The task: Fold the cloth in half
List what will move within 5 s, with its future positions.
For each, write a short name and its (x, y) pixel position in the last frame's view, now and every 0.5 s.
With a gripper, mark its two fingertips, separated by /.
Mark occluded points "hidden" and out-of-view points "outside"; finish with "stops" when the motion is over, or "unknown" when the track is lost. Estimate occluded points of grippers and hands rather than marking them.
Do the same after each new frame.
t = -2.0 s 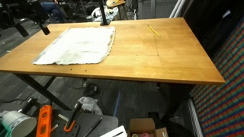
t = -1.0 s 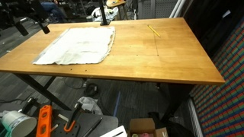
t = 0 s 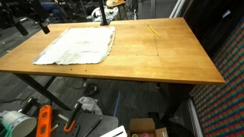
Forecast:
gripper: (48, 32)/(28, 35) (48, 32)/(28, 35) (48, 32)/(28, 35) (48, 32)/(28, 35) (50, 33)/(31, 36) (64, 32)/(46, 33) (84, 36)/(67, 36) (100, 45)/(83, 44) (103, 54)/(87, 49) (107, 56)/(92, 50) (110, 56)/(96, 51)

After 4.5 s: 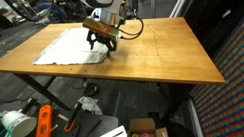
white cloth: (79, 46) (79, 46) (79, 46) (79, 46) (79, 46) (79, 46) (79, 46) (78, 46) (77, 45) (75, 45) (71, 44)
gripper: (107, 56)/(93, 50) (110, 56)/(96, 51) (109, 58)/(93, 54) (103, 56)/(87, 53) (102, 55)/(86, 51) (104, 59)/(88, 56) (103, 61)/(91, 59) (97, 59)/(94, 58) (95, 56)/(94, 56) (92, 52)/(91, 52) (84, 44)/(83, 44)

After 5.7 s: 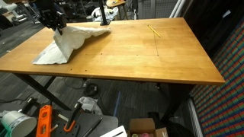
gripper: (62, 36)/(61, 36) (44, 37)/(42, 38) (41, 44)/(40, 45) (46, 55)/(45, 56) (42, 55)/(37, 58) (39, 41)/(27, 48) (53, 35)/(37, 40) (61, 49)/(46, 53) (66, 57)/(51, 60) (72, 57)/(58, 59) (77, 57)/(63, 60)

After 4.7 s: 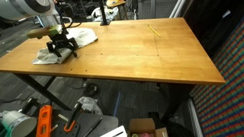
gripper: (76, 57)/(62, 59) (77, 57)/(64, 60) (75, 52)/(61, 56) (62, 49)/(46, 52) (48, 52)/(29, 53) (41, 55)/(21, 55) (41, 57)/(22, 57) (36, 61)/(16, 61) (36, 55)/(17, 57) (53, 48)/(36, 50) (57, 56)/(38, 57)

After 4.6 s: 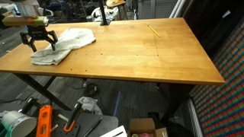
gripper: (54, 50)/(37, 52) (57, 57)/(39, 58) (57, 61)/(39, 59) (64, 63)/(46, 63) (67, 65)/(50, 67) (69, 59)/(52, 61) (81, 41)/(66, 45) (88, 33)/(75, 35) (97, 37)/(84, 37) (103, 39)/(90, 38) (102, 39)/(89, 38)

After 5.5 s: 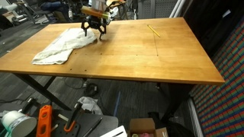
white cloth: (66, 45) (66, 45) (65, 46) (64, 46) (62, 46) (61, 45) (61, 44) (60, 44) (58, 46) (57, 47) (57, 48)
gripper: (100, 40)/(87, 37) (96, 43)/(83, 40) (92, 43)/(86, 42) (89, 41)/(88, 40) (85, 34)/(84, 34) (70, 28)/(68, 28) (54, 26)/(53, 26) (47, 30)/(46, 30) (42, 33)/(40, 33) (40, 34)/(34, 33) (51, 36)/(38, 34)

